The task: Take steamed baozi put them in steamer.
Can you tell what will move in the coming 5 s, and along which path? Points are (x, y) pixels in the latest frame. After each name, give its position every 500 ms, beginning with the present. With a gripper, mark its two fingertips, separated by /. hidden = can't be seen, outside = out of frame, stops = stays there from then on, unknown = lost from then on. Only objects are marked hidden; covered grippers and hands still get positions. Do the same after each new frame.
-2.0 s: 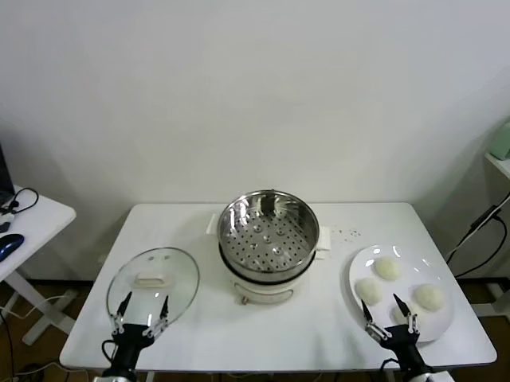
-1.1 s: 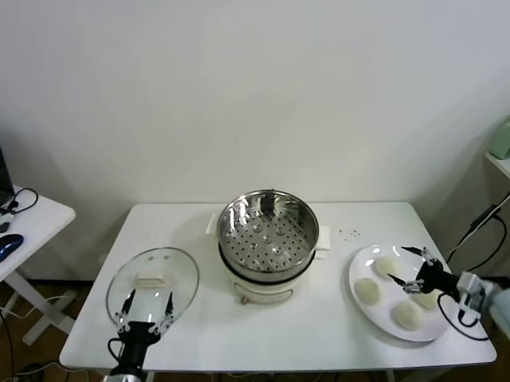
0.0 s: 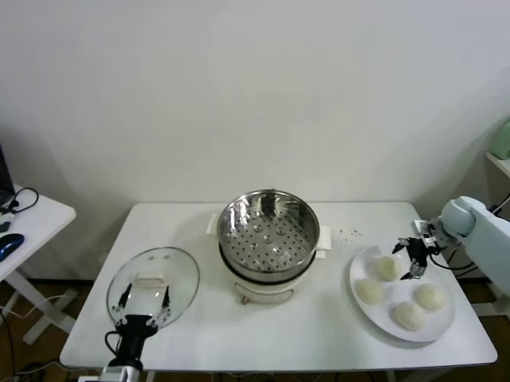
white steamed bun: (387, 268) (387, 268) (387, 268) (386, 265) (380, 240) (335, 219) (291, 197) (277, 210) (270, 216) stops
robot's right gripper: (391, 255)/(399, 281) (385, 257)/(393, 283) (385, 258)/(392, 282) (383, 257)/(389, 278) (369, 219)/(378, 240) (317, 188)/(337, 205) (271, 198)/(295, 205) (259, 212)/(283, 216) (256, 218)/(281, 223) (256, 217)/(284, 222) (287, 197)/(314, 212)

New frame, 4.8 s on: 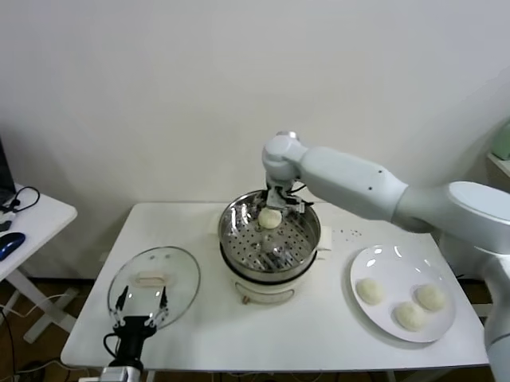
white steamed bun: (369, 290) (369, 290) (369, 290) (369, 290) (369, 290) (368, 290) (369, 286) (364, 248) (326, 213) (273, 205) (252, 228)
robot's left gripper: (128, 286)/(164, 286) (126, 281)/(163, 281) (122, 283)/(159, 282) (119, 289)/(157, 288) (119, 292)/(157, 290) (119, 292)/(157, 290) (120, 291)/(157, 290) (128, 287)/(165, 286) (137, 280)/(174, 280) stops
robot's right gripper: (268, 205)/(296, 213) (324, 199)/(344, 224) (369, 241)/(382, 269) (374, 272)/(386, 301) (367, 278)/(377, 306) (365, 282)/(375, 309) (367, 279)/(375, 304) (363, 233)/(369, 258) (317, 186)/(321, 210) (263, 202)/(269, 225) (246, 225)/(253, 248)

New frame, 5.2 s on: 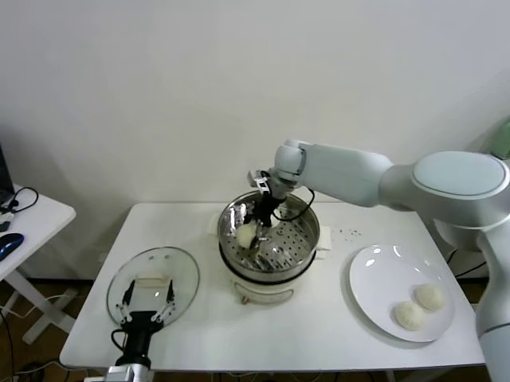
white steamed bun: (409, 315) (409, 315) (409, 315) (409, 315) (409, 315) (409, 315) (409, 315) (409, 315) (409, 315) (398, 294) (378, 258)
robot's left gripper: (134, 280)/(171, 280) (134, 281)/(171, 280) (135, 281)/(171, 280) (132, 281)/(169, 280) (132, 279)/(170, 280) (129, 287)/(167, 288) (125, 294)/(164, 294) (126, 296)/(164, 296) (126, 294)/(164, 294) (128, 292)/(166, 292) (131, 289)/(169, 290)
robot's right gripper: (243, 229)/(250, 251) (245, 232)/(252, 254) (245, 231)/(254, 255) (274, 212)/(288, 238) (349, 228)/(367, 257) (401, 271)/(420, 303) (407, 294)/(426, 326) (402, 301)/(421, 332) (402, 305)/(419, 332) (395, 295)/(411, 321) (365, 242)/(388, 263)

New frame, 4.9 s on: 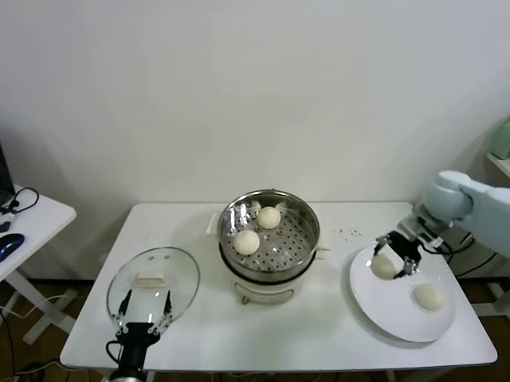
white steamed bun: (384, 267) (351, 223) (297, 217) (279, 242) (275, 254) (274, 258) stops
robot's left gripper: (131, 289)/(169, 290) (131, 291)/(168, 292) (128, 294)/(165, 294) (131, 294)/(168, 295) (136, 294)/(172, 295) (136, 294)/(172, 295) (137, 291)/(173, 292) (141, 285)/(177, 287) (142, 281)/(178, 282) (143, 282)/(179, 283) (142, 287)/(178, 288)
robot's right gripper: (372, 253)/(393, 276) (335, 217)/(363, 229) (279, 219)/(308, 222) (260, 246)/(288, 247) (262, 258)/(289, 259) (258, 263)/(290, 264) (261, 252)/(293, 254) (292, 216)/(323, 230) (370, 219)/(389, 246) (418, 262)/(433, 292) (428, 280)/(443, 310)

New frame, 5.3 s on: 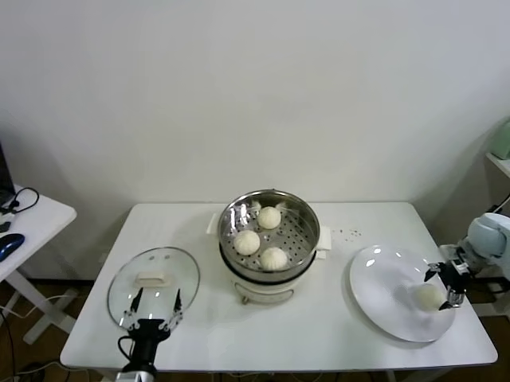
white steamed bun: (430, 297) (430, 296) (421, 281) (387, 242) (340, 205) (303, 209) (295, 225) (294, 233) stops
robot's left gripper: (143, 288)/(179, 289) (141, 287)/(177, 288) (141, 286)/(177, 287) (141, 281)/(177, 282) (145, 280)/(182, 281) (145, 278)/(182, 279) (140, 275)/(177, 275) (143, 277)/(180, 277) (143, 278)/(180, 278) (143, 276)/(180, 276) (136, 269)/(172, 270)
robot's right gripper: (427, 283)/(441, 312) (426, 287)/(439, 313) (423, 280)/(433, 304) (391, 230)/(397, 253) (339, 197)/(345, 218) (300, 202)/(306, 222) (291, 219)/(298, 239) (293, 227)/(300, 247) (291, 225)/(300, 248) (285, 214)/(293, 238) (289, 187)/(296, 214)

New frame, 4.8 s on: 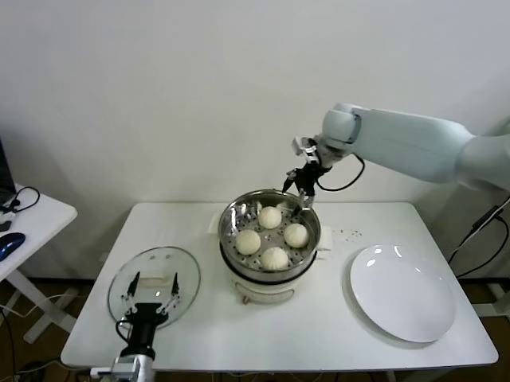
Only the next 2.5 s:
robot's left gripper: (140, 272)/(176, 273) (133, 266)/(170, 267) (136, 263)/(172, 265) (137, 263)/(173, 266) (128, 260)/(164, 261) (118, 260)/(154, 260)
robot's right gripper: (284, 195)/(292, 221) (309, 185)/(311, 215) (331, 192)/(324, 222) (346, 191)/(325, 214) (373, 232)/(344, 242) (380, 261)/(349, 267)

